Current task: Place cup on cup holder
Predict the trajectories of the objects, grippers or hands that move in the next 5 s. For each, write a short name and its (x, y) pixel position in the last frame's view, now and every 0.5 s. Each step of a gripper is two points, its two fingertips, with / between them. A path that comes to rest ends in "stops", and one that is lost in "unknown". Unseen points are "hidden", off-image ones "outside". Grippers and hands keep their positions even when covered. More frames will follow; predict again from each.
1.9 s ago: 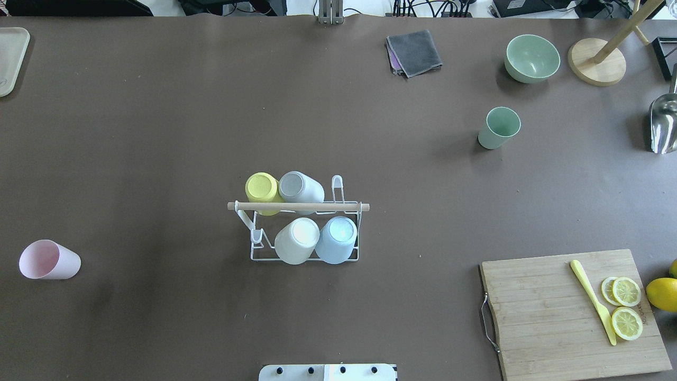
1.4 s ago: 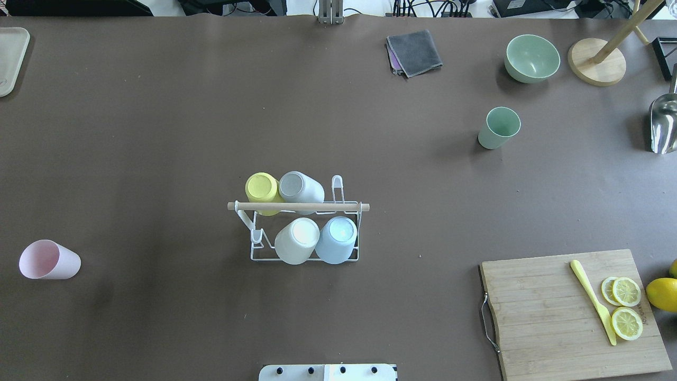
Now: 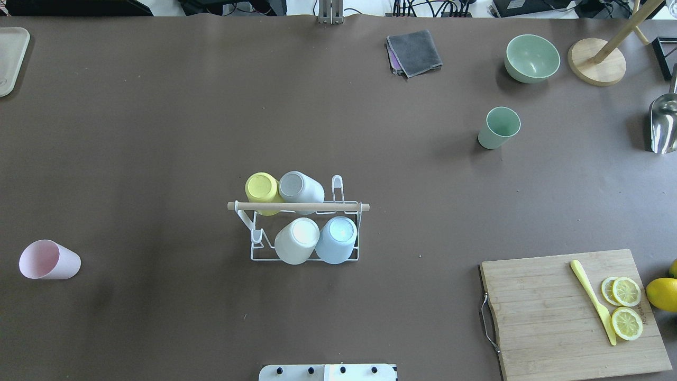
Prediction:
robot's left gripper: outside outside outside outside outside outside outside outside (5, 153)/(40, 175) (39, 163)/(70, 183) (56, 194)/(83, 213)
robot's right gripper: outside outside outside outside outside outside outside (653, 127)/outside (621, 118)/(664, 112) (590, 111)/(633, 104) (546, 95)/(586, 88)

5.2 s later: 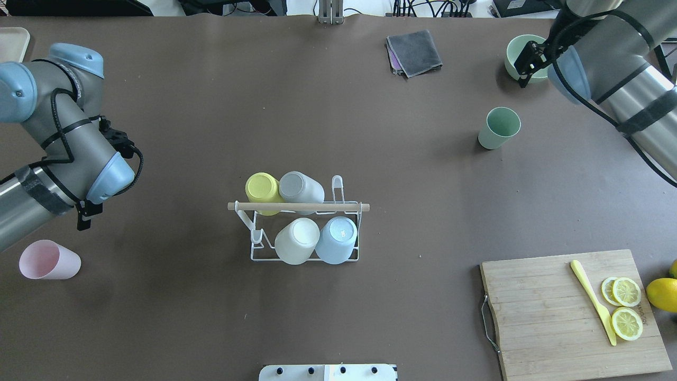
robot's left gripper: (59, 207)/(84, 227) (59, 225)/(83, 247) (53, 237)/(76, 261) (51, 242)/(73, 268) (45, 242)/(64, 271) (48, 250)/(65, 280) (44, 253)/(61, 284) (48, 263)/(63, 295) (47, 265)/(62, 297) (33, 273)/(46, 307) (25, 278)/(37, 308)
robot's right gripper: (522, 85)/(561, 78) (496, 69)/(534, 62) (479, 71)/(516, 64) (471, 91)/(506, 86) (474, 105)/(508, 100) (477, 109)/(510, 104) (475, 116)/(508, 111) (476, 122)/(509, 116) (475, 130)/(509, 125) (473, 135)/(507, 131) (472, 135)/(505, 131)

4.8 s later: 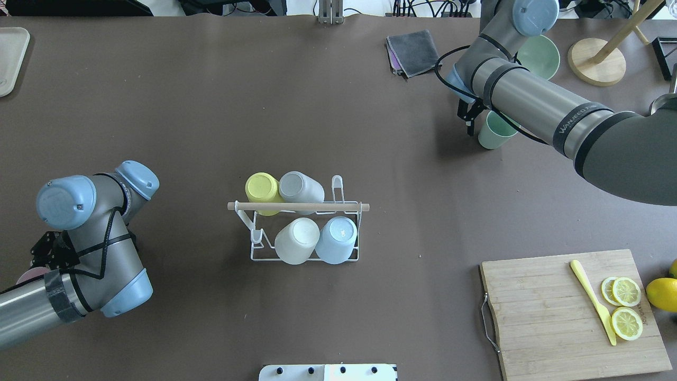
pink cup: (45, 267) hidden hidden (54, 251) (74, 212) (99, 179) (116, 165) (143, 192) (175, 210) (210, 209) (223, 223)
mint green cup: (499, 128) (497, 127) (498, 106) (498, 81) (490, 56) (473, 41) (438, 39) (412, 47) (375, 47) (354, 60) (340, 91)
robot's left gripper: (30, 277)/(42, 308) (14, 275)/(26, 303) outside/(3, 297) (30, 247)/(39, 275) (55, 207)/(68, 236) (90, 165)/(107, 197) (116, 151)/(133, 185) (145, 179)/(166, 211) (175, 197)/(199, 228) (208, 194)/(235, 223) (214, 215)/(242, 242)
robot's right gripper: (472, 136)/(506, 131) (477, 136)/(501, 133) (483, 118)/(507, 114) (475, 90)/(498, 86) (465, 65)/(488, 60) (451, 45)/(474, 39) (416, 40)/(438, 32) (388, 40)/(409, 32) (348, 34)/(369, 26) (336, 50)/(355, 39) (317, 99)/(331, 82)

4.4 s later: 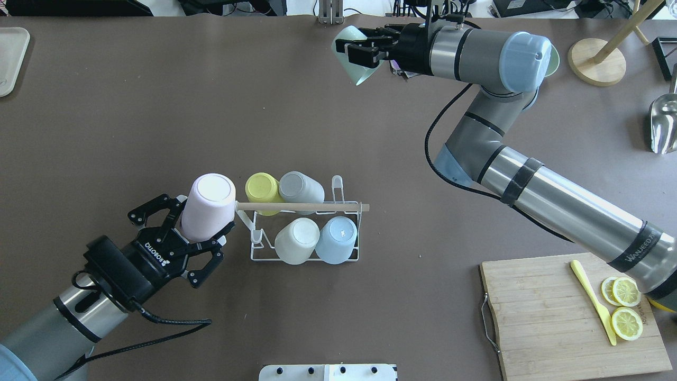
pink cup: (208, 206) (221, 220) (234, 234) (242, 241) (238, 233) (243, 226) (249, 227) (249, 227) (250, 229) (251, 231) (253, 236)
mint green cup: (357, 55) (342, 86) (328, 117) (319, 144) (318, 157) (324, 163) (327, 165) (330, 166) (331, 171) (333, 176) (336, 182)
robot's left gripper: (205, 194)/(232, 223) (214, 212)/(243, 240) (226, 223)/(254, 249) (235, 225)/(263, 251) (231, 218)/(260, 242) (236, 212)/(265, 235) (242, 213)/(270, 235) (242, 214)/(270, 235) (242, 216)/(270, 237) stops
robot's right gripper: (337, 46)/(356, 35) (321, 90)/(336, 74) (308, 119)/(321, 102) (306, 137)/(318, 120) (306, 151)/(317, 133) (312, 157)/(322, 138) (317, 160)/(326, 140) (320, 161)/(329, 142) (320, 165)/(329, 146) (323, 171)/(331, 151) (326, 173)/(335, 149)

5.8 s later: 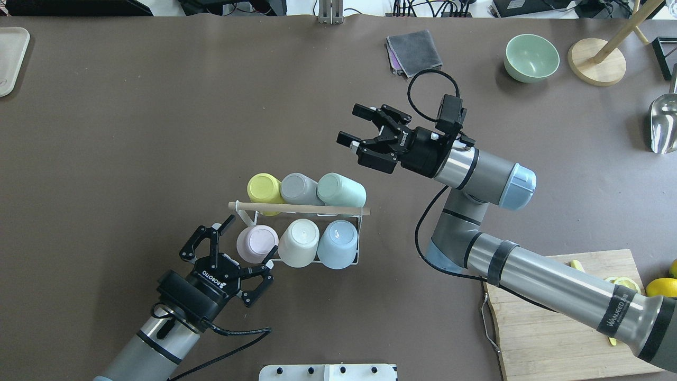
robot's left gripper: (236, 217)/(274, 246) (199, 209)/(240, 240) (189, 190)/(230, 222) (185, 140)/(223, 173) (156, 109)/(192, 137) (58, 107)/(90, 123) outside outside outside stops
robot's right gripper: (338, 135)/(352, 109) (348, 93)/(371, 69) (359, 56)/(389, 35) (405, 69)/(441, 53) (473, 78)/(513, 67) (560, 87)/(607, 83) (631, 116)/outside outside outside stops

